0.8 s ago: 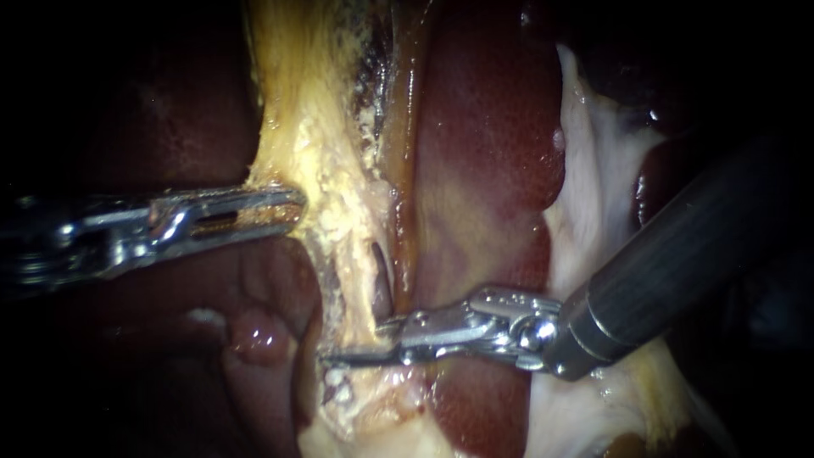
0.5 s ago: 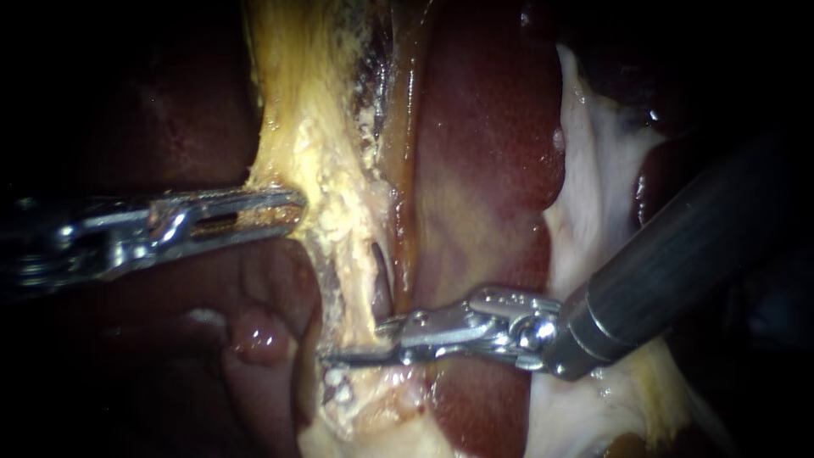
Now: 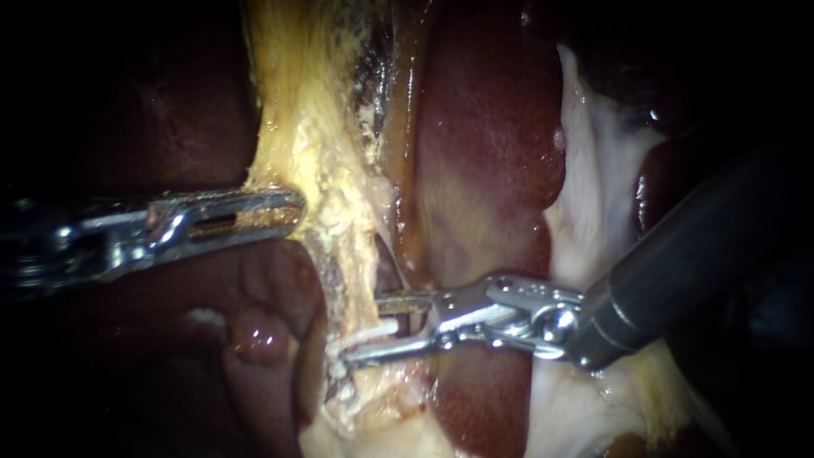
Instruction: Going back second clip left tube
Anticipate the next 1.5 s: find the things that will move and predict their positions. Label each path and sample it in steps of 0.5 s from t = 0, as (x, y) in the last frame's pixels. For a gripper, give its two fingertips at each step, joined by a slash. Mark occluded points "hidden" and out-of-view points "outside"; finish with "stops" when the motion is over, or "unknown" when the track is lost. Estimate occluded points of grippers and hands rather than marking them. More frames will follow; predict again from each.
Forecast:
yellow gallbladder with tubes: (337, 178) (338, 179) (355, 180) (373, 181)
left gripper: (300, 198)/(296, 225) (300, 200)/(296, 228) (329, 199)/(328, 226) (359, 198)/(359, 225)
right gripper: (337, 309)/(336, 361) (430, 261)/(434, 340) (454, 237)/(459, 318) (478, 212)/(483, 296)

